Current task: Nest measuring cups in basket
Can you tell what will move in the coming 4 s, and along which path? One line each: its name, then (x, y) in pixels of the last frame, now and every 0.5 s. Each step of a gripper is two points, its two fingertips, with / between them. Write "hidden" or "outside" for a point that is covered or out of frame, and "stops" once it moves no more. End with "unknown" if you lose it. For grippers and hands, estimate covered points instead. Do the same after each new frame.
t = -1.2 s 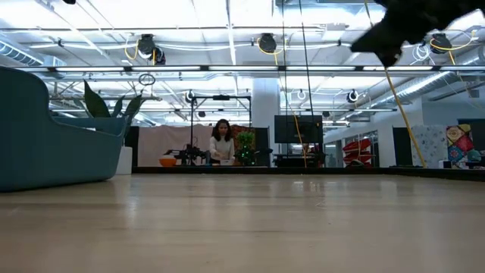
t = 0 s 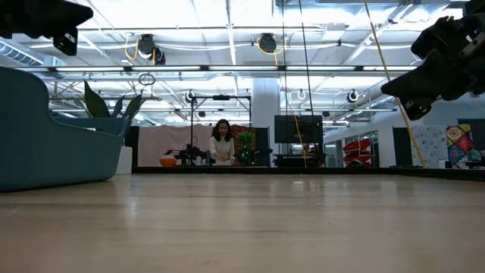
robot's left gripper: (91, 10)/(91, 10) (107, 40)/(107, 40) (109, 60)/(109, 59) (112, 56)/(111, 56) stops
robot's right gripper: (385, 99)/(385, 99) (388, 108)/(388, 108) (391, 108)/(391, 108) (377, 80)/(377, 80) stops

